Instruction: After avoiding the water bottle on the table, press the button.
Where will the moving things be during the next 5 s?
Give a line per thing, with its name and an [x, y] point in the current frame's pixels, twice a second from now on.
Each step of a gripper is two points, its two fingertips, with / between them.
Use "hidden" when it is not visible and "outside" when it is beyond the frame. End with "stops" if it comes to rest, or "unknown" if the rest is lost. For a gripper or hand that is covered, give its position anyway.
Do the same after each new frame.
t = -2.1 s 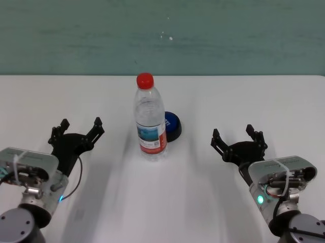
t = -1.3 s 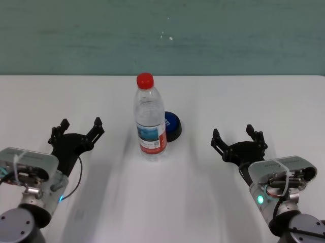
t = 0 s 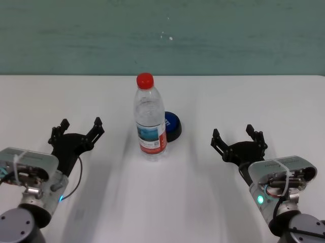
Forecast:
robot's left gripper: [58, 113]/[91, 117] [58, 113]/[91, 117] [58, 114]/[91, 118] [56, 117]/[90, 122] [53, 122]/[86, 128] [49, 123]/[83, 130] [49, 125]/[84, 133] [53, 130]/[87, 139] [60, 133]/[94, 143] [66, 133]/[101, 144] [72, 132]/[106, 143]

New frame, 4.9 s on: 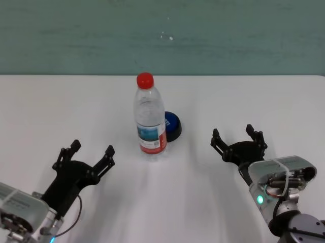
robot's left gripper: [71, 132]/[105, 143] [77, 132]/[111, 143] [82, 133]/[115, 144] [85, 131]/[119, 143] [85, 130]/[119, 142] [84, 130]/[118, 141] [85, 129]/[118, 140] [76, 128]/[110, 138] [62, 122]/[97, 130] [55, 111]/[90, 119] [56, 103]/[91, 111]

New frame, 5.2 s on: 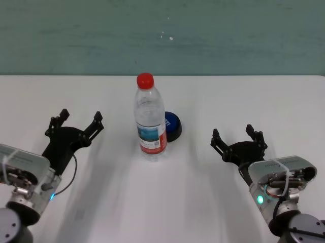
robot's left gripper: [58, 101]/[92, 109] [64, 95]/[97, 105] [69, 89]/[102, 99] [72, 84]/[105, 95] [76, 83]/[108, 94] [78, 79]/[110, 90] [81, 77]/[113, 88] [85, 76]/[116, 88] [88, 77]/[119, 89] [88, 78]/[119, 90] [76, 77]/[107, 87]

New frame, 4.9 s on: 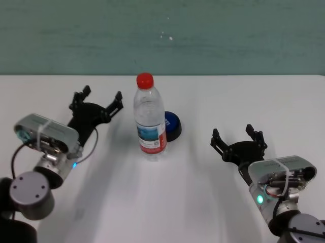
robot's left gripper: [79, 77]/[111, 88] [60, 77]/[93, 85] [40, 80]/[74, 86] [29, 87]/[63, 92] [27, 93]/[62, 99] [28, 101]/[63, 108] [36, 110]/[72, 118] [50, 117]/[86, 128] [61, 121]/[96, 133] stops
robot's right gripper: [214, 127]/[246, 124] [214, 127]/[246, 124] [214, 127]/[246, 124] [214, 127]/[246, 124] [214, 127]/[246, 124] [214, 127]/[246, 124] [214, 127]/[246, 124] [214, 127]/[246, 124] [213, 127]/[245, 123] [212, 124]/[244, 120] [213, 118]/[245, 113]

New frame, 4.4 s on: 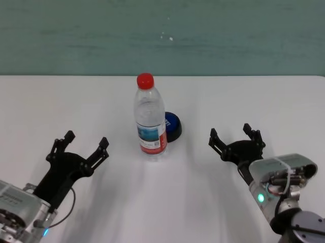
robot's right gripper: [212, 125]/[244, 121] [213, 119]/[244, 115] [215, 110]/[246, 106] [212, 101]/[242, 96] [205, 95]/[234, 89] [196, 93]/[224, 86] [187, 93]/[214, 86] [180, 94]/[207, 86] [174, 96]/[200, 88] [171, 100]/[195, 92] [168, 104]/[193, 96]

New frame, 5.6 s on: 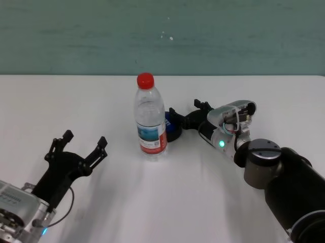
robot's right gripper: [168, 107]/[192, 99] [169, 105]/[193, 98] [171, 100]/[196, 92] [174, 96]/[200, 88] [181, 94]/[207, 86] [191, 93]/[218, 86] [197, 96]/[226, 89] [196, 100]/[226, 92] [192, 106]/[223, 98] [190, 112]/[221, 104] [188, 117]/[220, 109]

